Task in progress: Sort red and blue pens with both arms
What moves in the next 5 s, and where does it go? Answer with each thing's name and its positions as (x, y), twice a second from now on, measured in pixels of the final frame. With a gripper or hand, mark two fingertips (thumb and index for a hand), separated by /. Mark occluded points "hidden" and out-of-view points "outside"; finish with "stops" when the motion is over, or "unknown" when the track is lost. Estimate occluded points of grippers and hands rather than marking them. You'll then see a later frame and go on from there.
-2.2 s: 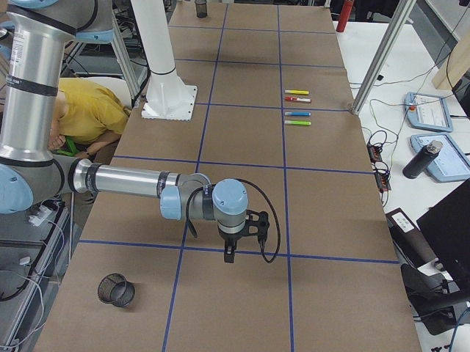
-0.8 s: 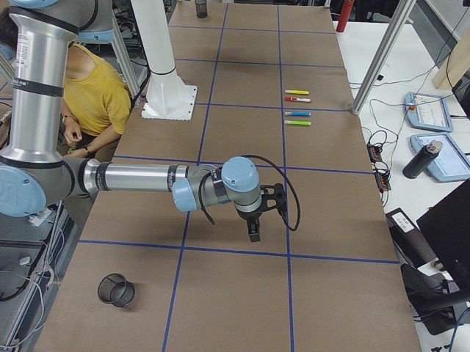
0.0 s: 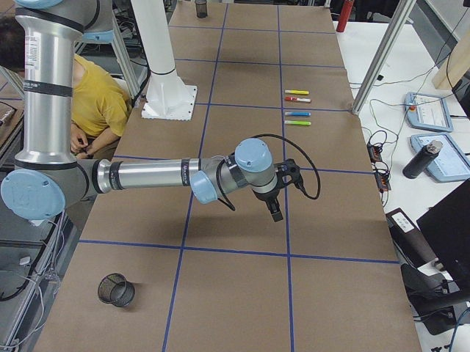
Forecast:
hand on the left: (87, 143)/(81, 149) (86, 143)/(81, 148) (86, 143)/(81, 147) (85, 142)/(81, 147) outside (81, 133)/(79, 142) (84, 126)/(82, 135) (87, 117)/(87, 125) (86, 116)/(85, 123) (85, 115)/(83, 121) (84, 114)/(82, 119)
hand on the right: (77, 155)/(74, 159) (79, 153)/(76, 158) (79, 153)/(76, 157) (79, 152)/(76, 157) (79, 152)/(76, 157) (80, 151)/(77, 157) (80, 150)/(78, 156) (80, 149)/(79, 155) (79, 147)/(78, 154) stops
robot's left gripper: outside outside/(282, 3) (290, 17)/(286, 21) (288, 37)/(285, 42) (292, 57)/(290, 65) (291, 76)/(290, 86) (289, 91)/(288, 100) (287, 97)/(286, 102) stops
robot's right gripper: (269, 193)/(278, 216) (270, 186)/(279, 208) (270, 185)/(278, 207) (270, 185)/(278, 208) (269, 187)/(277, 209) (268, 189)/(276, 211) stops

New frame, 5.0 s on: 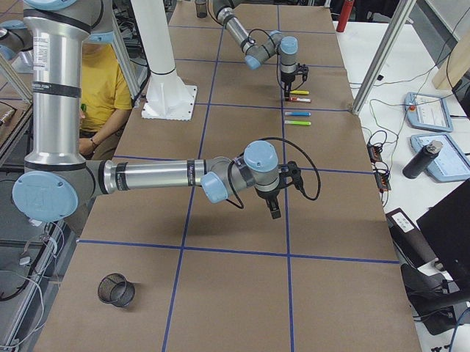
red and white pen: (297, 100) (298, 99) (299, 98) (295, 86) (285, 63) (275, 40) hidden hidden hidden hidden hidden
hand on the left: (84, 114)/(81, 119) outside outside outside outside outside outside outside outside outside (84, 104)/(83, 109)
robot's left gripper: (287, 97)/(286, 101) (286, 98)/(286, 101) (287, 98)/(286, 100) (287, 90)/(286, 92) (273, 64)/(273, 66) (264, 40)/(263, 41) (256, 13)/(255, 14) outside outside outside outside

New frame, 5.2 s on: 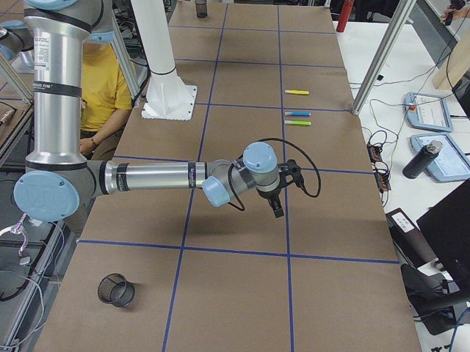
robot's right gripper: (269, 190)/(278, 212) (269, 192)/(278, 214) (269, 194)/(277, 216) (268, 198)/(277, 220) stops

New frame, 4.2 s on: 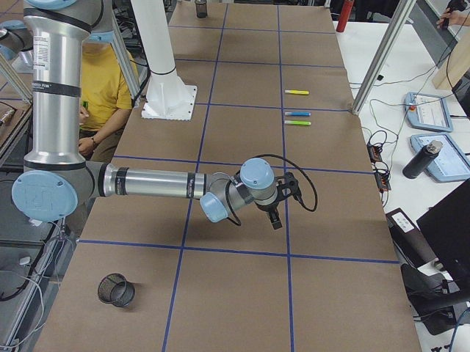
robot's right gripper: (268, 201)/(277, 223) (268, 200)/(277, 223) (269, 200)/(277, 223) (268, 201)/(277, 223) (269, 200)/(277, 223) (273, 188)/(280, 209) (289, 147)/(292, 166) (291, 109)/(291, 123) (292, 85)/(291, 97) (291, 90)/(292, 100) (289, 99)/(291, 110)

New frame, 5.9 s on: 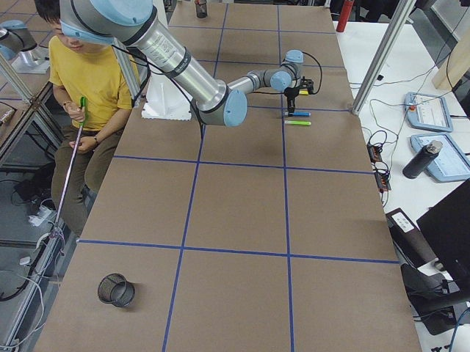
blue pen: (297, 114) (297, 114) (297, 114) (297, 114) (299, 104) (293, 107) (287, 113) (277, 140) (262, 172) (224, 205) (186, 239)
robot's right gripper: (289, 111)/(290, 117) (286, 112)/(286, 116) (286, 114)/(286, 117) (286, 114)/(286, 116) (287, 105)/(287, 107) (281, 106)/(281, 109) (272, 115)/(273, 118) (263, 139)/(264, 141) (247, 176)/(249, 180) (214, 222)/(215, 226) (167, 258)/(165, 263)

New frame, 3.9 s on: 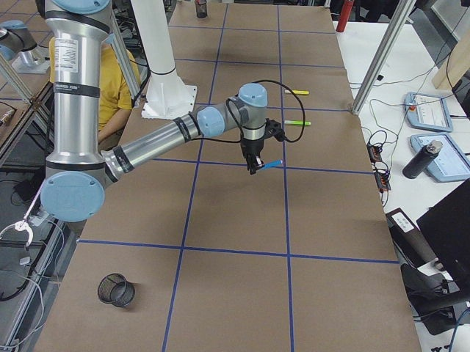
blue pen: (268, 166) (230, 200) (193, 233) (155, 267) (139, 260) (132, 258) (127, 259) (121, 262) (111, 269) (105, 274) (101, 278)
hand on the right: outside outside outside (78, 142)/(79, 150) (78, 141)/(79, 149) (78, 141)/(79, 148) (78, 140)/(80, 148) (77, 125)/(78, 130) (70, 73)/(72, 69) (66, 53)/(69, 45) (66, 54)/(69, 45)
robot's right gripper: (251, 170)/(253, 173) (220, 213)/(222, 217) (175, 254)/(174, 260) (139, 256)/(136, 260) (125, 237)/(121, 241) (124, 232)/(120, 235) (125, 236)/(120, 238) (118, 240)/(114, 241) (107, 246)/(102, 248) (100, 254)/(95, 256) (95, 259)/(90, 262)

